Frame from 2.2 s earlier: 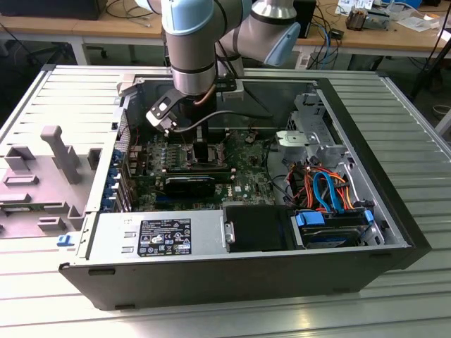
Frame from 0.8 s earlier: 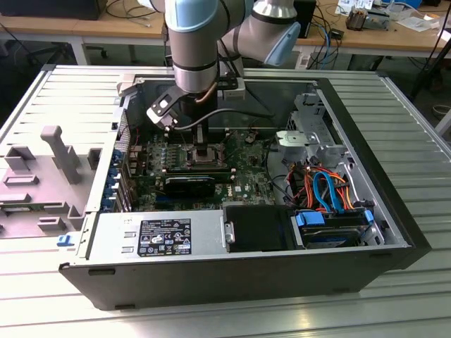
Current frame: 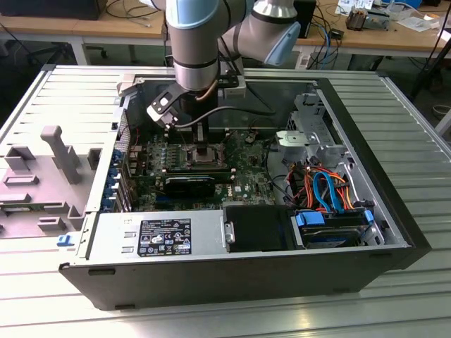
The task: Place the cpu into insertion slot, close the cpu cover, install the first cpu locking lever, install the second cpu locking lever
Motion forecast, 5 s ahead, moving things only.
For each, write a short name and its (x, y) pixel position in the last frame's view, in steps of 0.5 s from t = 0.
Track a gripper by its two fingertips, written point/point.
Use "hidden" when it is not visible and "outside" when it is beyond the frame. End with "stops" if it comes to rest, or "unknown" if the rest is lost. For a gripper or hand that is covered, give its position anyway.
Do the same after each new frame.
gripper: (202, 153)/(202, 153) (204, 150)/(204, 150) (203, 152)/(203, 152) (205, 152)/(205, 151) (206, 148)/(206, 148) (206, 142)/(206, 142) (206, 141)/(206, 141) (207, 139)/(206, 139) (207, 136)/(207, 136) (207, 132)/(207, 132) (207, 129)/(207, 129)

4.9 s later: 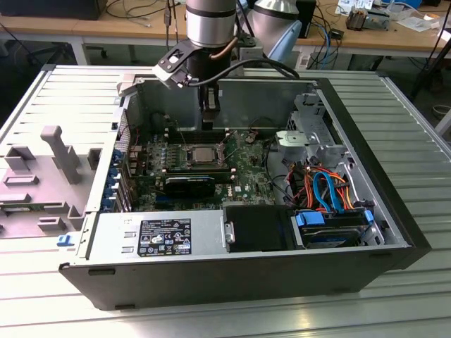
gripper: (207, 129)/(207, 129) (207, 129)/(207, 129) (207, 129)/(207, 129) (213, 129)/(213, 129) (220, 129)/(220, 129) (228, 129)/(228, 129) (230, 129)/(230, 129) (233, 129)/(233, 129) (234, 129)/(234, 129) stops

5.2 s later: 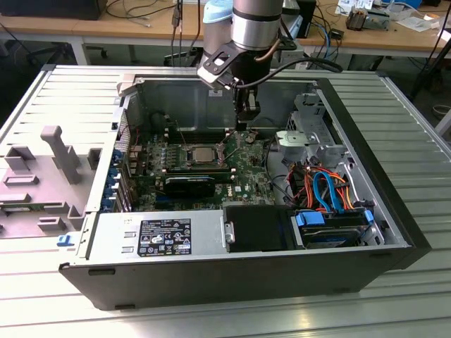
gripper: (239, 130)/(239, 130) (244, 131)/(244, 130) (246, 132)/(246, 132) (247, 134)/(247, 134) (248, 136)/(248, 136) (247, 137)/(247, 137) (247, 139)/(247, 138) (247, 141)/(247, 141) stops

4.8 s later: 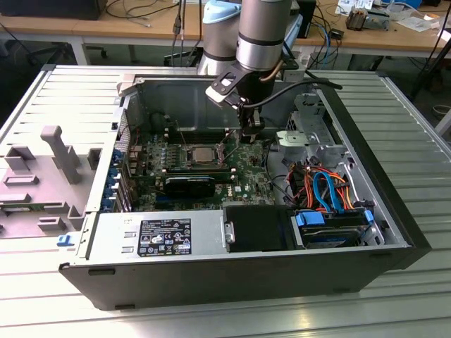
gripper: (244, 142)/(244, 142) (244, 142)/(244, 142) (244, 142)/(243, 142) (243, 142)/(243, 142) (242, 142)/(242, 142) (240, 142)/(240, 142) (239, 142)/(239, 142) (238, 142)/(238, 142) (236, 142)/(236, 142) stops

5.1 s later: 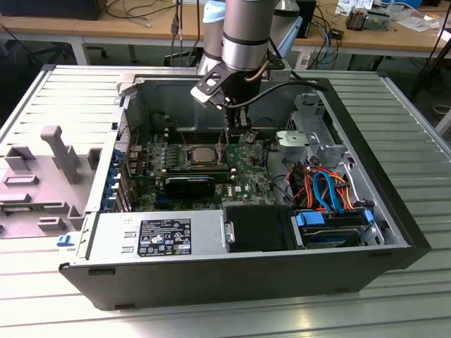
metal CPU socket cover: (221, 142) (221, 142) (220, 142) (220, 142) (219, 142) (219, 142) (218, 142) (218, 142) (217, 142) (216, 142) (210, 148)
gripper: (233, 142)/(233, 142) (232, 143)/(232, 142) (231, 143)/(231, 142) (230, 143)/(230, 142) (229, 143)/(229, 142) (228, 143)/(228, 142) (227, 143)/(227, 142) (226, 143)/(226, 143) stops

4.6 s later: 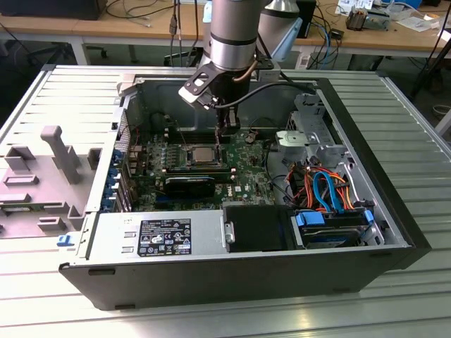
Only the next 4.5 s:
metal CPU socket cover: (216, 142) (208, 150) (204, 155) stops
gripper: (224, 143)/(224, 143) (223, 143)/(223, 143) (221, 143)/(221, 143) (219, 143)/(219, 143) (217, 143)/(217, 143) (215, 143)/(215, 143) (209, 144)/(209, 143) (208, 144)/(208, 143) stops

